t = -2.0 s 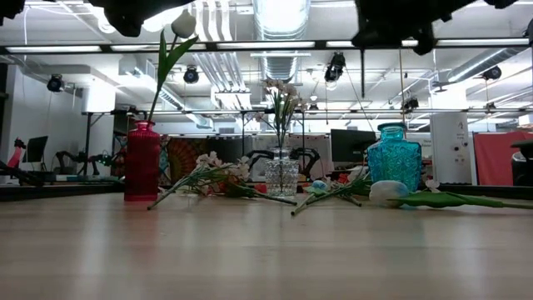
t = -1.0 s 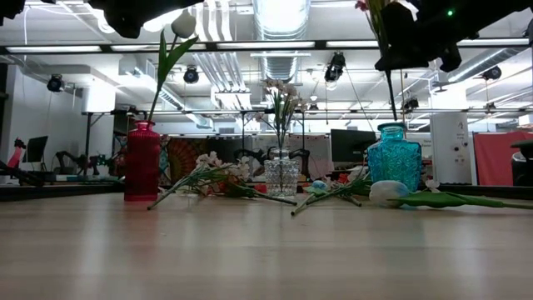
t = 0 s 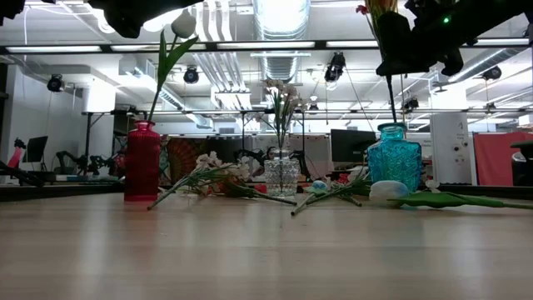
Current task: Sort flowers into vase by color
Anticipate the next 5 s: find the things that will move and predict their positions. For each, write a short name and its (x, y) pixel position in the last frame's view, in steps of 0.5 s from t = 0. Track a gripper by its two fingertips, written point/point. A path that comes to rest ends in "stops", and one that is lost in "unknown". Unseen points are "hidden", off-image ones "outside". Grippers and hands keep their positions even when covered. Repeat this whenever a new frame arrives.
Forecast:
red flower bunch: (384, 32) (377, 48) (365, 83) (362, 90) stops
white tulip: (446, 198) (446, 198) (446, 198) (446, 198) (446, 198) (446, 198) (446, 198) (446, 198) (438, 186) (401, 123) (364, 60)
robot's left gripper: outside outside outside (199, 14)/outside (157, 84)/(132, 62) (137, 72)/(108, 57) (143, 35)/(113, 14) outside outside outside outside
robot's right gripper: (378, 73)/(378, 73) (375, 74)/(379, 75) (372, 73)/(382, 76) (366, 66)/(376, 75) (371, 47)/(378, 62) (383, 33)/(385, 56) (486, 132)/(489, 139) (498, 189)/(493, 185) (486, 211)/(485, 206) (485, 202)/(485, 202) (347, 29)/(347, 30)

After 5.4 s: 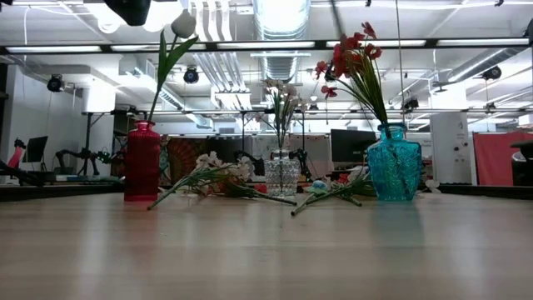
white tulip: (335, 10) (276, 20) (266, 19) (226, 27) (120, 25) (100, 24) (149, 25) (198, 26) hidden (111, 18) (118, 17)

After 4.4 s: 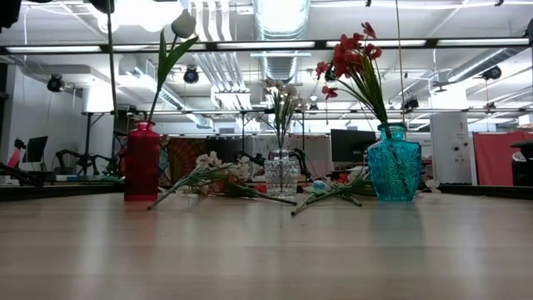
white tulip: (109, 18) (117, 17) (125, 17) (127, 19) (133, 24) (135, 27) (138, 31) (141, 35) (144, 46) (147, 56) (146, 66)
white tulip: (163, 82) (163, 82) (163, 82) (163, 82) (163, 82) (163, 82) (163, 82) (163, 81) (164, 79) (165, 76) (162, 69)
robot's left gripper: outside outside outside outside outside (172, 0)/(172, 0) (174, 5)/(174, 5) (177, 11)/(177, 11) (178, 24)/(181, 20) (172, 47)/(180, 37) (161, 58)/(167, 49)
robot's right gripper: outside outside outside outside outside outside outside outside outside outside outside/(263, 3)

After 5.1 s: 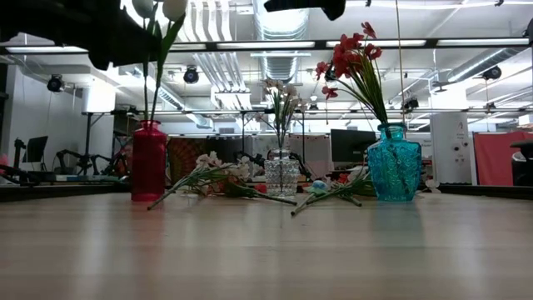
robot's left gripper: (160, 57)/(166, 48) (157, 52)/(164, 42) (151, 64)/(157, 54) (129, 71)/(131, 56) (111, 57)/(110, 39) (98, 19)/outside (98, 17)/outside (101, 15)/outside stops
robot's right gripper: outside/(265, 4) outside/(265, 4) outside/(265, 4) outside/(274, 17) (296, 66)/(307, 80) (254, 124)/(269, 130) (246, 162)/(261, 162) (245, 167)/(264, 168) (234, 167)/(254, 168) (242, 186)/(261, 186) (253, 202)/(270, 201)

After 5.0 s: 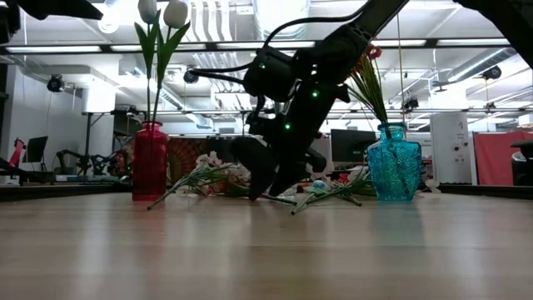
red flower bunch: (237, 189) (230, 188) (225, 185) (225, 161) (231, 113) (237, 38) (257, 3) (235, 12) hidden hidden hidden
white flower bunch: (206, 177) (195, 175) (182, 179) (182, 177) (184, 173) (197, 162) (259, 132) (201, 98) (230, 161) (242, 186) (242, 186)
robot's left gripper: (102, 15)/outside (102, 15)/outside (102, 15)/outside (102, 14)/outside outside outside outside outside outside outside outside
robot's right gripper: (253, 202)/(270, 201) (260, 204)/(262, 204) (254, 194)/(255, 194) (256, 163)/(256, 163) (260, 122)/(261, 122) (263, 55)/(263, 55) (272, 9)/(273, 9) outside outside outside outside

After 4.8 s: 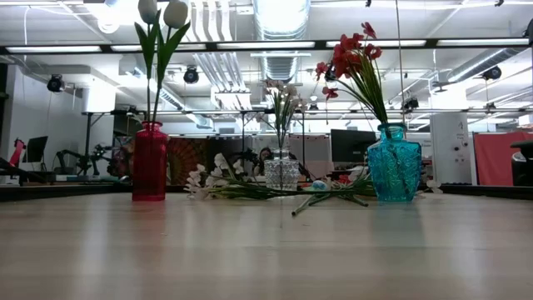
red flower bunch: hidden hidden hidden hidden hidden hidden hidden (249, 13) (250, 20) (253, 21) (258, 20)

